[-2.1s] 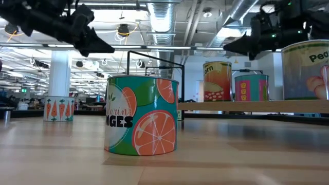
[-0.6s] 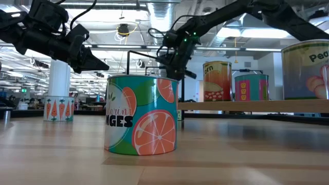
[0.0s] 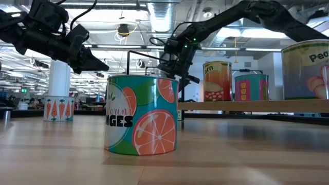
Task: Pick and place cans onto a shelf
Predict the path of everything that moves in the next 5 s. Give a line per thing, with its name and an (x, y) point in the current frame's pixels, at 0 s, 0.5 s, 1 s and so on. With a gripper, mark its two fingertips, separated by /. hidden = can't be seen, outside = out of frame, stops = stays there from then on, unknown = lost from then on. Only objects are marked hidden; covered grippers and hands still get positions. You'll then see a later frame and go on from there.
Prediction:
green dotted peas can: (175, 113) (175, 113) (181, 113) (182, 112) (177, 107) (183, 78) (190, 48) (193, 46) (192, 65) (189, 82) (189, 90)
robot's right gripper: (168, 90)/(176, 92) (172, 99)/(180, 101) (173, 101)/(180, 103) (174, 102)/(177, 103) (175, 96)/(176, 96) (177, 67)/(178, 67) (188, 34)/(188, 35) (193, 35)/(193, 35) (185, 52)/(185, 52) (184, 67)/(184, 67) (185, 83)/(185, 84)

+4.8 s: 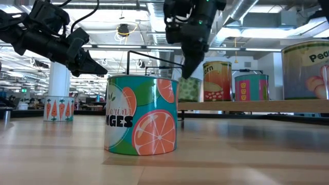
robot's left gripper: (107, 72)/(107, 72) (107, 72)/(107, 72) (107, 72)/(107, 72) (107, 72)/(107, 72) (109, 68)/(109, 68) (106, 52)/(106, 52) (81, 36)/(81, 36) (54, 27)/(54, 27) outside outside outside
robot's right gripper: (184, 79)/(184, 79) (186, 84)/(186, 84) (180, 71)/(181, 72) (195, 26)/(195, 26) outside outside outside outside outside outside outside

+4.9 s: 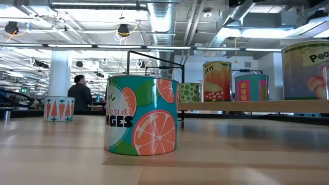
peaches can: hidden (172, 23) (202, 25) (243, 36) (263, 46) (279, 44) (282, 48) (280, 53) (282, 56) (282, 58) (283, 60)
robot's left gripper: outside outside outside (234, 1)/(234, 1) (255, 14)/(255, 14) (265, 10)/(265, 10) (271, 3)/(271, 3) (272, 2)/(272, 2) outside (259, 25)/(259, 25) (261, 24)/(261, 24)

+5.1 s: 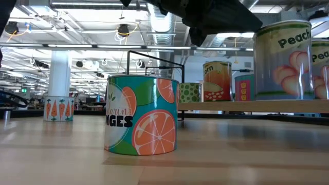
peaches can: (283, 60) (286, 60) (293, 61) stops
teal mandarin oranges can: (141, 115) (141, 115) (141, 115) (141, 115) (141, 115) (141, 115) (141, 115) (139, 115) (139, 110) (146, 100) (152, 94)
robot's left gripper: (260, 25)/(260, 25) (277, 25)/(277, 25) (279, 8)/(279, 8) outside outside (107, 11)/(107, 11) (106, 19)/(106, 19) (102, 19)/(102, 19) (103, 21)/(103, 21) stops
robot's right gripper: outside outside outside outside outside outside outside/(144, 11) (168, 75)/(153, 77) (163, 99)/(155, 99) (148, 39)/(147, 39) (161, 60)/(161, 60)

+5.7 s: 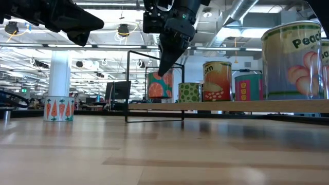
teal mandarin oranges can: (160, 85) (163, 88) (165, 91) stops
robot's right gripper: (160, 75)/(160, 75) (164, 76)/(164, 76) (164, 81)/(164, 81) (165, 81)/(164, 81) (159, 71)/(159, 72) (168, 16)/(167, 16) outside outside outside outside outside

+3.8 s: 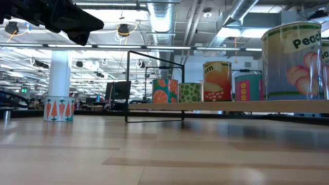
red and yellow corn can: hidden hidden hidden hidden hidden hidden hidden (192, 60) (191, 66) (190, 71) (191, 74)
robot's right gripper: outside outside outside outside outside outside outside (198, 41)/(198, 41) (196, 48)/(196, 48) (197, 50)/(197, 50) (201, 60)/(201, 60)

